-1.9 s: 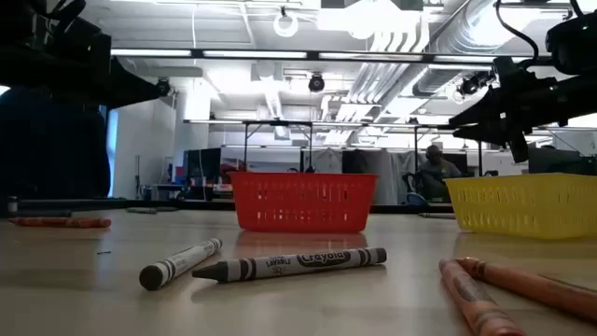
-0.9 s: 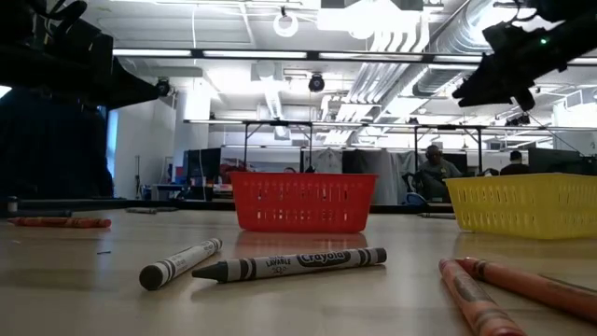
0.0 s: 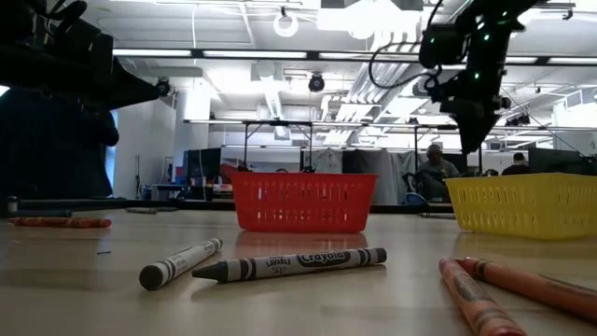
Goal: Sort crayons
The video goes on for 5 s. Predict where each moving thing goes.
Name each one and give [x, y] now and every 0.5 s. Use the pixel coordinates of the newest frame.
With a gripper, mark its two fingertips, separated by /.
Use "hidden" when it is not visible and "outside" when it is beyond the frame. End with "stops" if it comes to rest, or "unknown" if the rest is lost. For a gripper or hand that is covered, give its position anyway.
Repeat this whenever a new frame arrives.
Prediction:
dark crayon: hidden hidden hidden hidden hidden hidden hidden hidden [449, 210] [446, 186] [483, 148]
robot's right gripper: [466, 155]/[471, 153] [472, 177]/[475, 174] [469, 200]/[469, 197] [469, 210]/[469, 206] [459, 213]/[460, 208] [460, 214]/[461, 210] [454, 217]/[456, 213] [451, 222]/[453, 220] [451, 214]/[451, 214] [453, 187]/[453, 187] [455, 130]/[455, 130]

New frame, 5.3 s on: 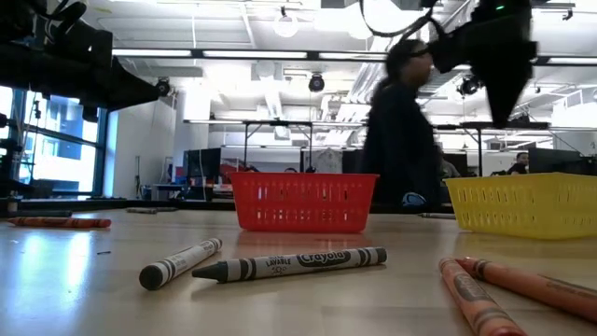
dark crayon: [505, 125] hidden [524, 215] [519, 223] stops
robot's left gripper: [159, 95]/[160, 92] [159, 84]/[160, 80] [158, 80]/[160, 78] [158, 80]/[160, 78] [158, 80]/[160, 78] [159, 80]/[160, 77] [166, 107]/[168, 105] [157, 129]/[159, 130] [115, 186]/[115, 184] [99, 213]/[96, 212] [104, 223]/[100, 223]
robot's right gripper: [504, 128]/[504, 129] [535, 182]/[535, 182] [539, 187]/[540, 187] [545, 186]/[546, 187] [483, 132]/[485, 134] [367, 126]/[372, 128] [377, 156]/[381, 157] [400, 152]/[403, 152] [412, 155]/[414, 155] stops

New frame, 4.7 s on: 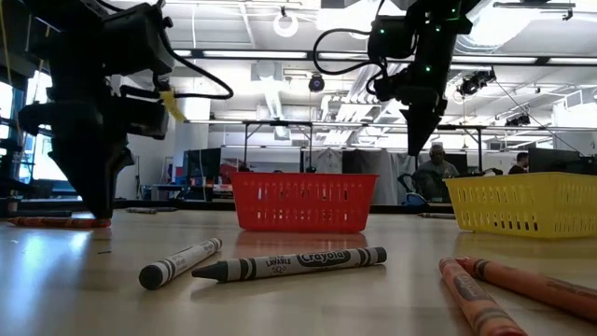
red-orange crayon: [60, 222] [53, 223] [53, 223] [53, 223] [38, 222] [31, 221] [32, 220] [32, 220] [32, 220] [34, 220] [33, 214]
orange crayon: [62, 220] [54, 221] [54, 221] [54, 221] [79, 219] [71, 214] [65, 213] stops
robot's left gripper: [107, 218]/[103, 218] [126, 211]/[123, 212] [96, 200]/[86, 197] [54, 206]/[36, 204] [47, 225]/[26, 227] [70, 217]/[54, 219] [69, 186]/[62, 192] [53, 189]/[58, 194] [44, 197]/[51, 203] [22, 228]/[24, 239] [25, 226]/[25, 227]

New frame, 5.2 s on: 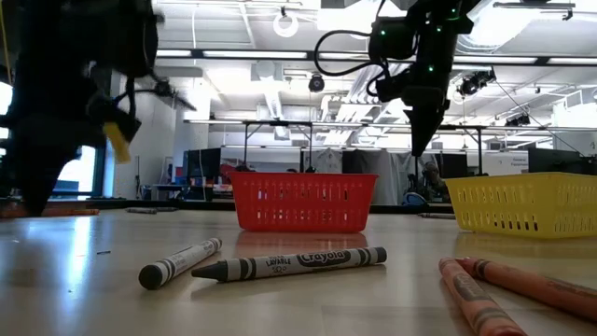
red-orange crayon: [32, 211] [110, 72] hidden hidden hidden hidden hidden hidden hidden hidden hidden
robot's left gripper: [35, 209]/[35, 210] [111, 68]/[111, 68] outside outside outside [71, 133]/[67, 135] [132, 141]/[136, 145] [135, 144]/[140, 149] [136, 146]/[140, 151] [155, 157]/[152, 160] [155, 173]/[152, 174]
robot's right gripper: [416, 155]/[417, 155] [426, 157]/[427, 157] [426, 157]/[427, 157] [426, 157]/[428, 157] [424, 157]/[426, 156] [426, 157]/[428, 157] [418, 156]/[419, 156] [406, 154]/[406, 153] stops

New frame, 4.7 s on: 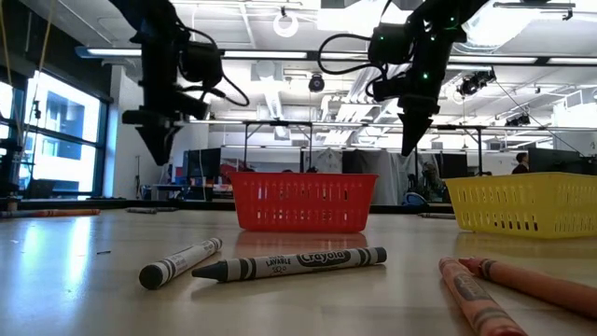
gray-wrapped crayon: [141, 211] [141, 211] [141, 211] [141, 211] [139, 211] [136, 211] [143, 199] [191, 160] [262, 105] [295, 120] [306, 147]
robot's left gripper: [166, 162]/[162, 164] [150, 184]/[146, 185] [143, 198]/[139, 198] [143, 204]/[139, 204] [147, 205]/[143, 205] [138, 217]/[136, 217] [151, 201]/[151, 201] [193, 157]/[193, 157] [270, 95]/[270, 95] [307, 111]/[307, 111] [313, 142]/[314, 142]
robot's right gripper: [404, 155]/[405, 155] [406, 155]/[406, 155] [406, 156]/[407, 155] [406, 156]/[407, 155] [406, 156]/[407, 155] [408, 156]/[409, 155] [409, 156]/[410, 156] [412, 157]/[413, 156] [408, 156]/[409, 155] [396, 153]/[397, 152] [370, 142]/[373, 142]

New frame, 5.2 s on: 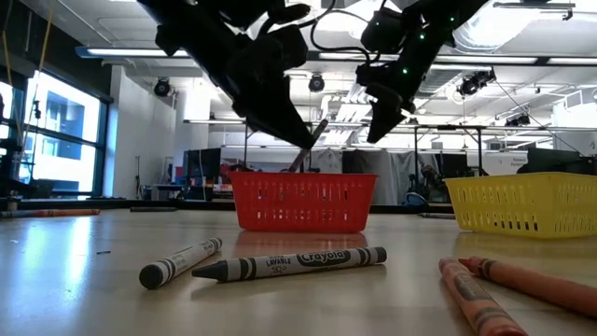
robot's left gripper: [312, 144]/[312, 144] [311, 142]/[313, 139] [312, 121]/[314, 119] [311, 121]/[313, 120] [310, 122]/[312, 121] [307, 125]/[309, 124] [307, 126]/[309, 125] [307, 126]/[309, 125] [307, 126]/[308, 125] stops
robot's right gripper: [370, 142]/[372, 142] [394, 151]/[396, 150] [428, 180]/[432, 180] [456, 196]/[460, 195] [471, 204]/[474, 202] [467, 204]/[471, 202] [476, 210]/[479, 207] [467, 214]/[470, 212] [475, 227]/[478, 224] [472, 218]/[472, 218] [474, 215]/[474, 215]

